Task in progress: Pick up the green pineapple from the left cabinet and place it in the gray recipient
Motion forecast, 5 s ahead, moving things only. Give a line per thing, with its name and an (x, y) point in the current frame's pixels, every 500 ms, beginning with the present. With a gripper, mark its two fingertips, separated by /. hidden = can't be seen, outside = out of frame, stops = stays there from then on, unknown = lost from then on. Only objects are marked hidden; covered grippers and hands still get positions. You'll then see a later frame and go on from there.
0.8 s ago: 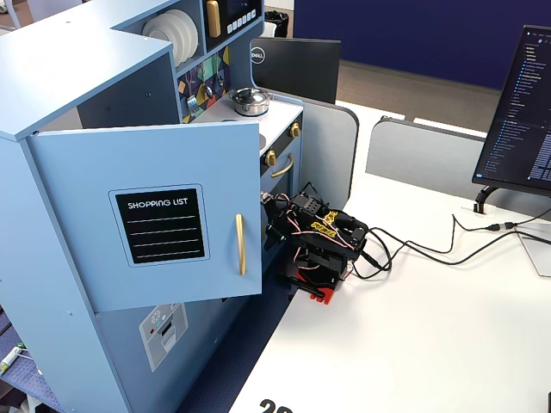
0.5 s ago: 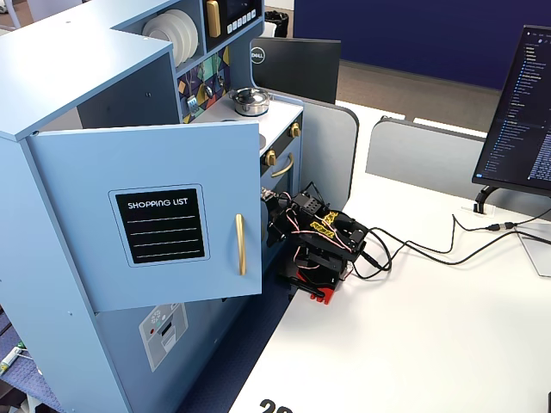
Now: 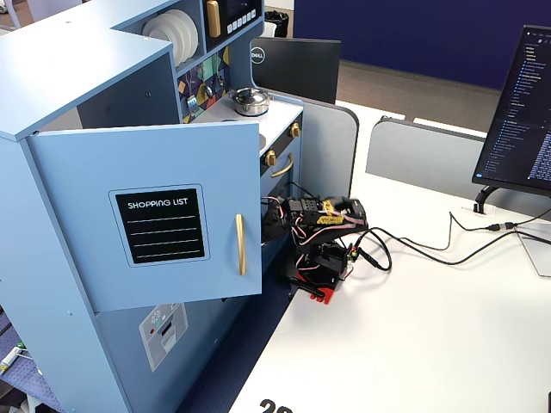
green toy pineapple: hidden hidden hidden hidden hidden hidden hidden (246, 128) (212, 124) hidden hidden
black robot gripper: (225, 231)/(226, 237) (219, 204)/(218, 219) (201, 201)/(199, 219) (184, 199)/(182, 219) (174, 200)/(172, 216) (170, 199)/(170, 212) (201, 180)/(198, 192) (239, 138)/(233, 148) (214, 126)/(207, 135) (200, 132)/(189, 151) (231, 157)/(225, 174)

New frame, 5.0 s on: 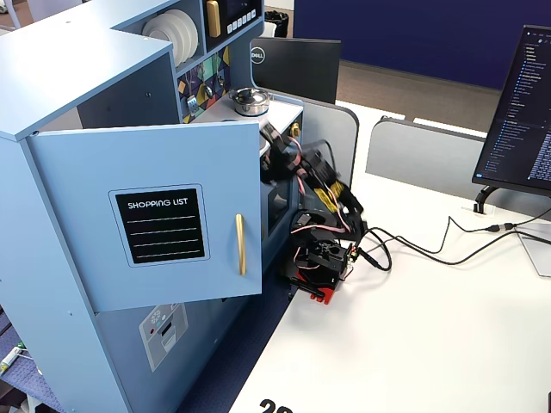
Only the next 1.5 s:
black robot gripper: (231, 157)/(225, 174) (233, 225)/(233, 231) (239, 233)/(239, 239) (244, 240)/(244, 245)

